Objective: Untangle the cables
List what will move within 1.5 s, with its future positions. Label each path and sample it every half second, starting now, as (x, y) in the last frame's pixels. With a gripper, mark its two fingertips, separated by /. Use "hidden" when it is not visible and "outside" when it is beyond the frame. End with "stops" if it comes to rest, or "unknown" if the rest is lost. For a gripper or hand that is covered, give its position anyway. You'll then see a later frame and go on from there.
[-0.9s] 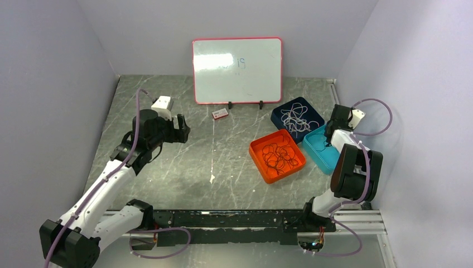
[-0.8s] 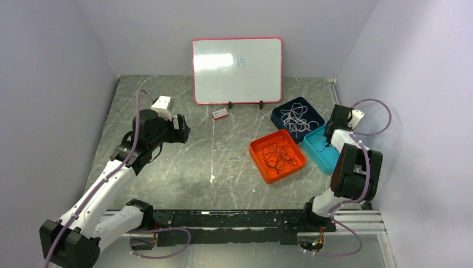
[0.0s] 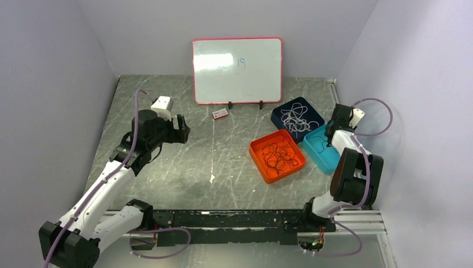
robot's left gripper: (170, 125)/(189, 129) (171, 124)/(190, 127) (165, 116)/(186, 117) (146, 124)/(168, 121)
robot's right gripper: (334, 135)/(340, 139) (339, 120)/(349, 128) (325, 97)/(344, 110) (270, 111)/(291, 114)

